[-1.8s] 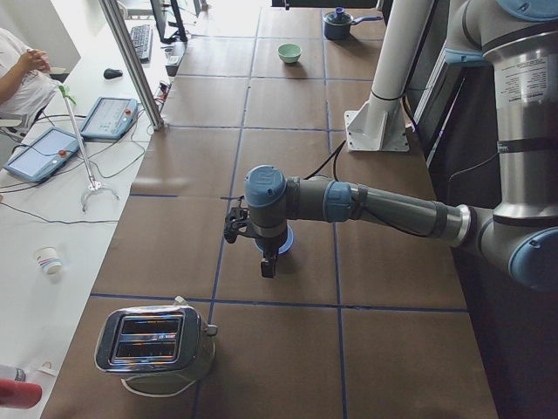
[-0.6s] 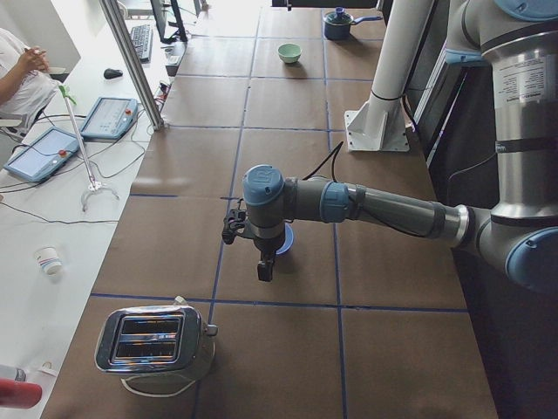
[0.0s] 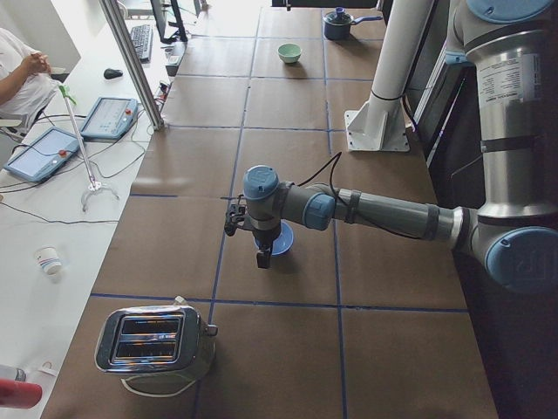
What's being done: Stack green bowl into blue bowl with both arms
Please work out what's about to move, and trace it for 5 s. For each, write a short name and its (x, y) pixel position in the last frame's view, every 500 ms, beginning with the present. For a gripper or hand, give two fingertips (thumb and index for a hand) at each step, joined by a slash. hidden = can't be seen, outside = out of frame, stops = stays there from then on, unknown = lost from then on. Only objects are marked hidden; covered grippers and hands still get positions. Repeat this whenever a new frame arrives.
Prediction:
blue bowl: (274, 238) (274, 238) (274, 215) (275, 176) (276, 136) (281, 120) (283, 119) (283, 121) stops
hand on the left: (42, 55)/(48, 65) (51, 65)/(57, 71) stops
hand on the right: (44, 56)/(50, 68) (52, 64)/(56, 74) stops
robot's left gripper: (267, 266)/(273, 240) (273, 272)/(275, 247) (279, 267)/(281, 247) (270, 232)/(270, 229) (275, 150)/(275, 149) (287, 126)/(286, 126) (287, 132)/(287, 131) (287, 134)/(287, 133) (286, 136)/(284, 125) stops
robot's right gripper: (289, 12)/(286, 6) (289, 12)/(286, 6) (289, 13)/(286, 7) (289, 13)/(285, 7) (288, 13)/(284, 7) (287, 13)/(283, 7) (287, 13)/(284, 7) (288, 14)/(284, 9) (288, 20)/(284, 14) (287, 37)/(285, 31) (288, 50)/(287, 44)

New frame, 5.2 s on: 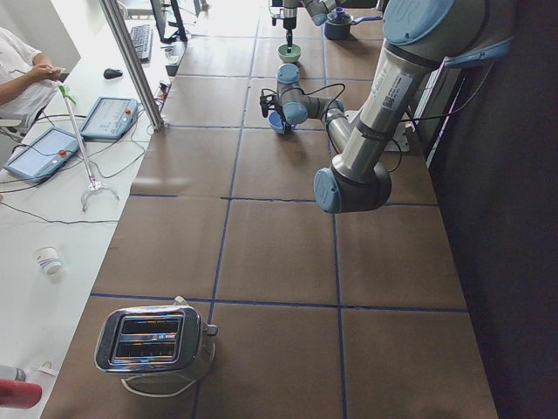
green bowl: (289, 53) (280, 62) (275, 73) (277, 91) (280, 109) (282, 119) stops
robot's left gripper: (286, 134)/(283, 119) (281, 126)/(278, 110) (271, 116)/(268, 96) (268, 115)/(265, 95) (268, 116)/(265, 95) (268, 116)/(265, 96) (269, 125)/(267, 105) (259, 160)/(262, 141) (238, 207)/(246, 187) (229, 246)/(240, 221) (227, 279)/(238, 250)
robot's right gripper: (290, 54)/(289, 49) (285, 56)/(285, 55) (276, 82)/(276, 82) (277, 99)/(277, 99) (281, 107)/(282, 106) (284, 110)/(287, 108) (270, 72)/(277, 70) (263, 40)/(266, 36) (264, 13)/(263, 6) (269, 6)/outside (270, 5)/outside

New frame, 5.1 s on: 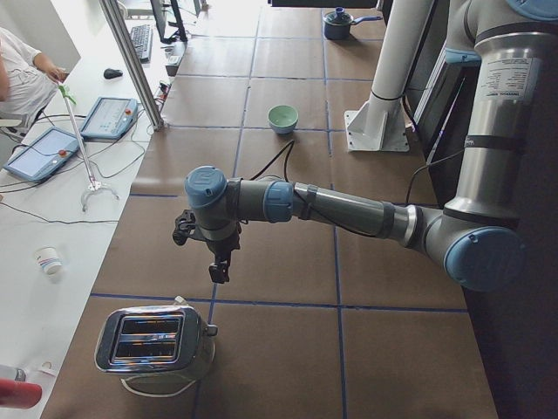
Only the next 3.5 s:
robot's left gripper: (227, 280)/(237, 250) (237, 287)/(245, 258) (239, 288)/(247, 258) (240, 284)/(247, 254) (239, 279)/(244, 249) (239, 282)/(246, 252) (240, 285)/(247, 255) (240, 287)/(247, 256)

